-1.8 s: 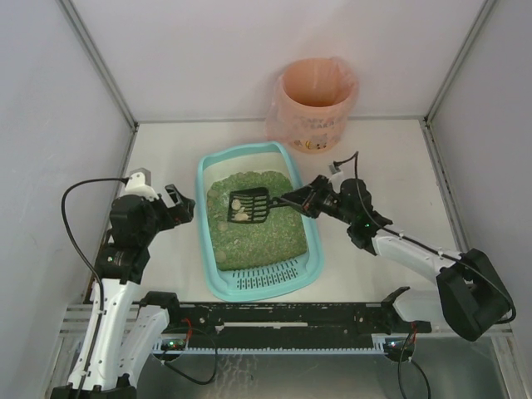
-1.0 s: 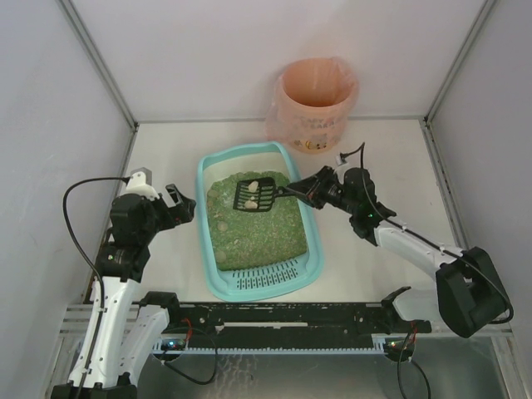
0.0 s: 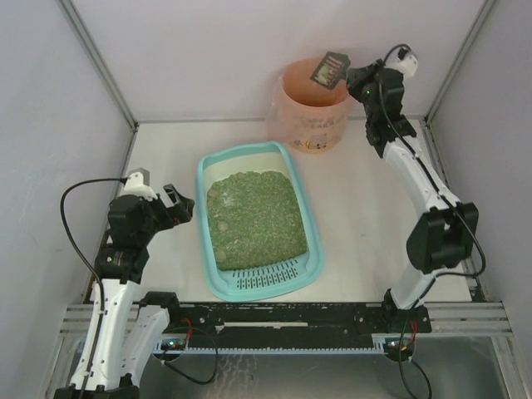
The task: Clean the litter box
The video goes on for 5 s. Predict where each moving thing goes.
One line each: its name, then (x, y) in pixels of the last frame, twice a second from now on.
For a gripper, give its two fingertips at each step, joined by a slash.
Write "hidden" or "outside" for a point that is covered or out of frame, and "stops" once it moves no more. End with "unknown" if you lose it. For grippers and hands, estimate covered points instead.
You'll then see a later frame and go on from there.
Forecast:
black slotted litter scoop: (334, 72) hidden (324, 63) (304, 100) (279, 146) (285, 168) (294, 187) (304, 206) (316, 217) (316, 215) (310, 216)
teal litter box with green litter: (258, 222) (258, 222) (258, 222) (258, 222) (258, 222) (263, 222) (268, 222) (275, 223) (288, 234) stops
beige litter clump: (222, 226) (222, 226) (222, 226) (222, 226) (222, 226) (227, 225) (232, 224) (238, 224) (255, 228) stops
beige litter clump: (214, 194) (214, 194) (214, 194) (214, 194) (214, 194) (220, 193) (227, 191) (235, 191) (256, 194) stops
robot's left gripper: (165, 209)/(192, 201) (165, 209)/(191, 201) (165, 208)/(191, 201) (170, 208)/(195, 202) (178, 209)/(198, 203) (189, 210)/(208, 205) (203, 214)/(215, 213) (222, 212)/(232, 213) (238, 212)/(247, 215) (241, 212)/(253, 217) (240, 215)/(254, 221)
robot's right gripper: (350, 70)/(351, 71) (322, 69)/(324, 68) (318, 65)/(319, 63) (322, 69)/(324, 68) (295, 134)/(297, 133) (294, 170)/(296, 169) (294, 180)/(295, 180) (311, 192)/(313, 192) (328, 205)/(330, 206) (336, 206)/(337, 207) (323, 204)/(325, 205)

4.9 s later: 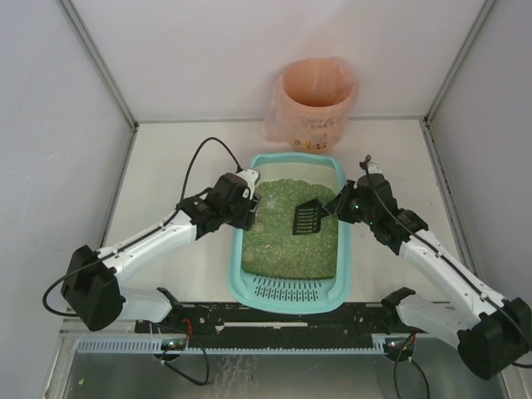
black slotted litter scoop: (313, 215) (293, 219) (273, 222) (269, 225) (274, 227) (279, 229) (291, 214) (294, 211) (295, 208) (300, 204) (303, 186)
beige litter clump: (258, 227) (258, 227) (257, 226) (255, 226) (256, 226) (264, 228) (277, 209) (286, 203) (285, 205) (289, 206) (289, 189)
robot's left gripper: (240, 215)/(255, 221) (240, 215)/(253, 220) (240, 216)/(252, 220) (237, 216)/(252, 221) (235, 211)/(261, 220) (218, 190)/(247, 196) (189, 188)/(219, 190) (177, 193)/(206, 190) (179, 190)/(207, 187) (174, 194)/(203, 190) (175, 198)/(203, 195)
robot's right gripper: (327, 206)/(328, 207) (304, 209)/(306, 209) (279, 212)/(280, 212) (278, 214)/(280, 215) (287, 215)/(289, 216) (299, 219)/(300, 220) (318, 208)/(319, 209) (326, 203)/(327, 204) (329, 201)/(329, 202) (329, 201)/(329, 202) (331, 184)/(332, 185)

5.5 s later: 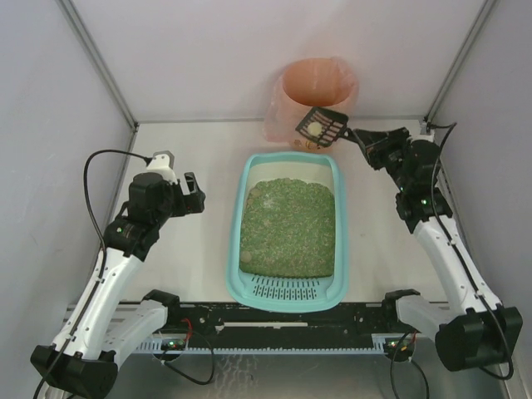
black slotted litter scoop: (327, 128) (338, 83) (334, 79) (315, 118) (296, 157) (289, 183) (286, 188) (273, 188) (266, 193) (264, 209) (264, 220)
beige litter clump: (314, 128) (321, 90) hidden hidden hidden hidden hidden hidden hidden hidden hidden
beige litter clump: (255, 193) (255, 193) (255, 193) (255, 193) (255, 193) (255, 193) (255, 193) (254, 193) (251, 195) (250, 209) (249, 218)
robot's left gripper: (174, 198)/(203, 195) (175, 210)/(202, 207) (175, 210)/(203, 207) (181, 209)/(207, 207) (191, 201)/(215, 198) (217, 192)/(237, 192) (230, 196)/(246, 196) (239, 201)/(249, 202) stops
robot's right gripper: (357, 131)/(357, 133) (365, 65)/(366, 67) (338, 63)/(340, 62) (330, 64)/(332, 63) (315, 129)/(316, 129) (301, 173)/(303, 173) (296, 178)/(298, 179) (282, 172)/(283, 172) (271, 180)/(272, 180) (272, 194)/(274, 195) (276, 208)/(277, 208)

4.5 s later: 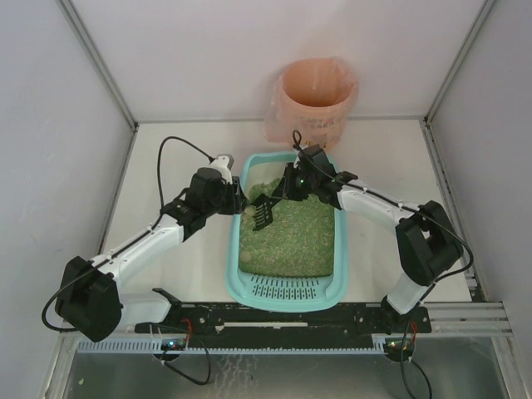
black slotted litter scoop: (264, 210) (264, 220) (260, 219) (262, 216) (271, 217) (285, 214) (293, 212) (298, 208) (301, 208) (306, 207) (300, 210)
beige litter clump: (249, 210) (249, 219) (247, 216) (248, 213) (257, 213) (270, 211) (282, 215) (287, 217) (295, 213) (301, 213) (296, 216)
robot's left gripper: (239, 202)/(248, 202) (239, 201)/(248, 202) (238, 201)/(247, 201) (237, 201)/(247, 201) (231, 199)/(251, 200) (201, 184)/(226, 184) (189, 189)/(214, 187) (188, 192)/(212, 190) (190, 195)/(213, 193) (193, 195)/(215, 194) (199, 197)/(221, 199)
robot's right gripper: (273, 195)/(274, 196) (276, 208)/(277, 208) (276, 208)/(277, 208) (278, 202)/(280, 203) (292, 205)/(293, 206) (316, 206)/(317, 207) (323, 207)/(323, 208) (322, 206)/(322, 207) (327, 205)/(327, 206) (335, 203)/(335, 204) (328, 204)/(328, 205)

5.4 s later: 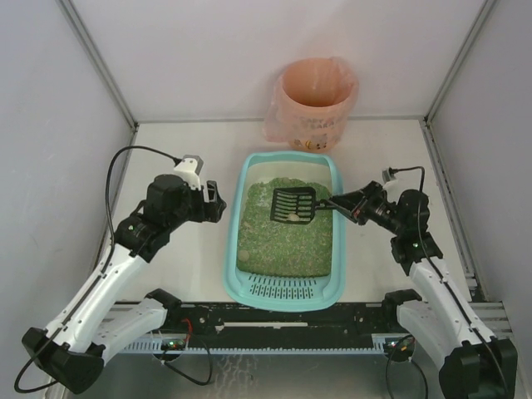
black slotted litter scoop: (299, 205) (306, 183) (323, 94) (342, 68) (334, 71) (307, 98) (291, 181) (285, 205) (272, 219) (260, 223) (258, 225)
beige litter clump: (293, 217) (297, 192) (309, 100) (328, 78) hidden hidden hidden hidden hidden hidden hidden
robot's left gripper: (201, 201)/(225, 204) (198, 203)/(222, 206) (195, 206)/(219, 208) (193, 206)/(217, 208) (193, 207)/(217, 209) (193, 206)/(217, 209) (197, 205)/(219, 206) (214, 213)/(235, 213) (227, 222)/(240, 223) stops
robot's right gripper: (329, 199)/(329, 200) (335, 178)/(335, 179) (351, 91)/(352, 92) (357, 54)/(359, 55) (340, 67)/(341, 67) (323, 101)/(326, 100) (307, 180)/(309, 179) (298, 198)/(300, 199) (281, 206)/(283, 207) (265, 211)/(267, 212) (269, 217)/(270, 217)

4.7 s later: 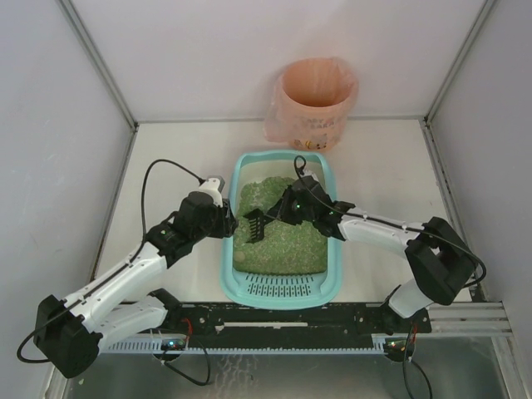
black slotted litter scoop: (258, 224) (258, 226) (256, 223) (258, 220) (269, 217) (281, 216) (274, 218) (257, 223) (259, 227) (266, 221) (275, 214)
beige litter clump: (241, 224) (241, 224) hidden hidden hidden (253, 223) (249, 222) (242, 220) (245, 222) (251, 215) (258, 206)
robot's left gripper: (228, 222)/(238, 223) (228, 223)/(238, 223) (228, 223)/(238, 223) (223, 221)/(240, 222) (218, 214)/(237, 216) (220, 217)/(238, 218) (227, 221)/(240, 223) (227, 222)/(238, 223) (226, 222)/(238, 223) (223, 218)/(239, 220) (205, 204)/(229, 207)
robot's right gripper: (268, 214)/(269, 215) (270, 218)/(271, 218) (271, 212)/(272, 213) (275, 211)/(276, 212) (291, 209)/(292, 210) (300, 210)/(302, 211) (286, 206)/(287, 207) (269, 212)/(270, 213) (277, 216)/(278, 217) (286, 214)/(287, 215) (310, 202)/(311, 202)

